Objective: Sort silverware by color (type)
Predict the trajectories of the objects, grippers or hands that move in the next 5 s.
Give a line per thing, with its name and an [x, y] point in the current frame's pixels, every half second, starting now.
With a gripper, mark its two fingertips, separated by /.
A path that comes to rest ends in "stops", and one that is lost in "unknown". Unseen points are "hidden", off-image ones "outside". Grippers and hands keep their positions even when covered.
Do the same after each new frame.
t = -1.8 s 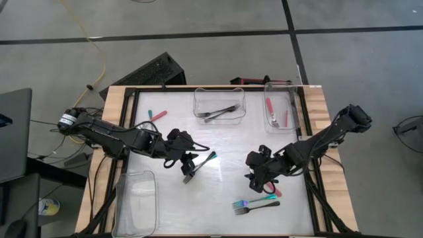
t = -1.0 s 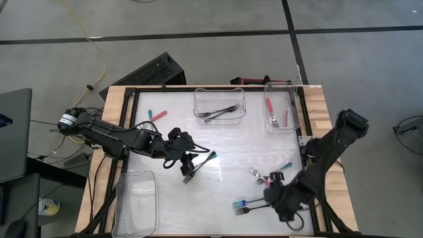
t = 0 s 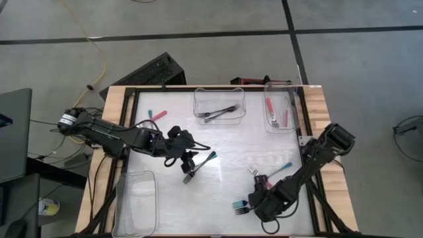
iridescent fork: [254, 201] [254, 204] [256, 188] [230, 173] [218, 182] [216, 184] [216, 184] [215, 182] [212, 178] [211, 177] [204, 178]
robot's left gripper: [196, 145]/[199, 151] [196, 147]/[199, 153] [197, 147]/[199, 153] [216, 157]/[214, 164] [212, 161]/[209, 169] [211, 162]/[208, 170] [211, 162]/[208, 170] [207, 162]/[203, 170] [206, 162]/[202, 171] [206, 166]/[206, 166] [206, 166]/[206, 166]
robot's right gripper: [257, 205]/[255, 193] [255, 201]/[255, 199] [252, 187]/[252, 187] [231, 175]/[231, 174] [220, 186]/[220, 185] [217, 187]/[216, 186] [217, 187]/[216, 186] [216, 185]/[215, 184] [211, 179]/[211, 178] [210, 179]/[210, 178] [209, 176]/[208, 173]

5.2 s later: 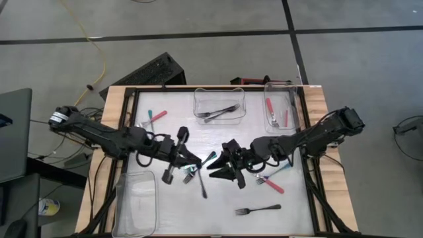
iridescent fork: [200, 179] [174, 182] [153, 188] [135, 209] [139, 212] [143, 210] stops
robot's left gripper: [201, 163]/[201, 163] [175, 160]/[175, 160] [163, 165]/[163, 165] [144, 184]/[144, 184] [139, 188]/[140, 191] [152, 169]/[155, 172] [155, 128]/[161, 130] [148, 129]/[155, 131] [151, 129]/[158, 129] [152, 132]/[152, 132] [156, 132]/[156, 132]
robot's right gripper: [209, 174]/[207, 167] [207, 169]/[205, 160] [208, 172]/[205, 161] [212, 179]/[210, 167] [214, 180]/[212, 169] [216, 182]/[214, 171] [219, 190]/[218, 179] [226, 195]/[225, 184] [227, 195]/[226, 184] [227, 196]/[226, 186] [230, 200]/[228, 189]

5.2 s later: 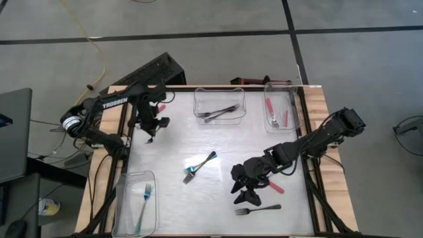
iridescent fork: [158, 128] [157, 161] [142, 199] [140, 207] stops
robot's left gripper: [154, 138]/[154, 138] [156, 163]/[156, 164] [131, 200]/[131, 200] [131, 195]/[131, 195] [134, 193]/[130, 195] [167, 181]/[163, 187] [190, 161]/[188, 168] [188, 135]/[188, 142] [197, 144]/[198, 153] [197, 151]/[196, 163] [195, 154]/[194, 165]
robot's right gripper: [234, 204]/[231, 193] [234, 200]/[231, 189] [228, 190]/[227, 180] [225, 187]/[227, 179] [226, 190]/[228, 181] [251, 193]/[253, 183] [271, 197]/[275, 186] [274, 195]/[278, 184] [274, 189]/[278, 179] [271, 187]/[277, 178] [269, 184]/[275, 176]

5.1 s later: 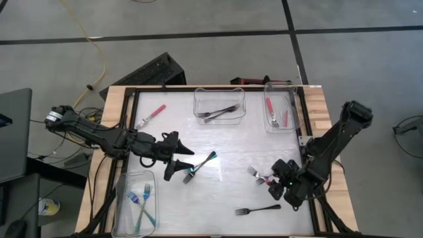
pink-handled fork: [266, 180] [266, 181] [265, 181] [263, 178] [259, 162] hidden hidden [284, 112] stops
robot's left gripper: [195, 154]/[194, 165] [195, 152]/[195, 163] [195, 151]/[195, 162] [195, 152]/[195, 163] [195, 151]/[195, 162] [196, 146]/[197, 156] [196, 144]/[197, 154] [195, 148]/[196, 158] [195, 146]/[197, 156] [199, 158]/[202, 168] [167, 132]/[172, 141]
robot's right gripper: [268, 184]/[274, 176] [267, 186]/[273, 178] [264, 189]/[270, 183] [264, 182]/[265, 180] [258, 168]/[259, 166] [264, 121]/[266, 120] [281, 106]/[283, 106] [279, 113]/[289, 111] [267, 119]/[275, 117] [242, 160]/[247, 153] [244, 180]/[249, 173]

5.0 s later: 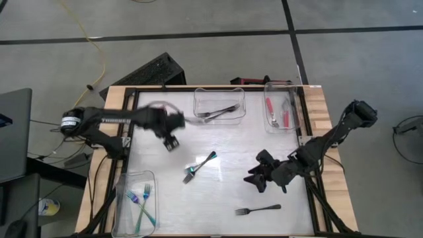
black fork: [257, 210] [257, 210] [257, 210] [257, 210] [257, 210] [257, 210] [257, 210] [257, 210] [257, 211] [258, 203] [244, 165]
robot's left gripper: [167, 132]/[172, 141] [151, 111]/[158, 117] [142, 109]/[147, 117] [145, 113]/[150, 122] [158, 112]/[165, 118] [156, 120]/[163, 126] [171, 140]/[176, 147] [180, 144]/[184, 152] [182, 144]/[185, 151] [187, 143]/[191, 149] [187, 147]/[191, 153]
robot's right gripper: [244, 180]/[249, 173] [243, 179]/[247, 171] [241, 177]/[246, 170] [239, 172]/[244, 164] [238, 172]/[242, 164] [236, 171]/[240, 164] [252, 210]/[250, 199] [257, 219]/[256, 206] [257, 212]/[258, 207] [256, 207]/[256, 206] [235, 125]/[235, 125]

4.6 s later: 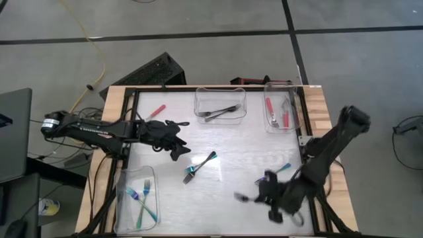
black fork: [258, 201] [241, 156] [224, 111] [221, 109] [219, 113] stops
black fork: [199, 168] [199, 168] [199, 168] [199, 168] [199, 168] [199, 168] [199, 168] [199, 168] [205, 170] [215, 172] [223, 175]
robot's left gripper: [188, 144]/[191, 150] [187, 147]/[191, 153] [186, 153]/[190, 158] [186, 149]/[191, 152] [189, 160]/[193, 167] [198, 170]/[202, 180] [194, 166]/[200, 175] [196, 167]/[203, 175] [197, 173]/[201, 178] [202, 179]/[202, 180] [228, 171]/[228, 171]
robot's right gripper: [255, 201]/[255, 201] [230, 114]/[230, 113] [220, 103]/[220, 102] [221, 106]/[222, 100] [235, 132]/[238, 123] [245, 177]/[250, 168] [249, 197]/[254, 187] [250, 197]/[253, 185] [249, 197]/[253, 186] [248, 200]/[252, 189] [247, 205]/[251, 194]

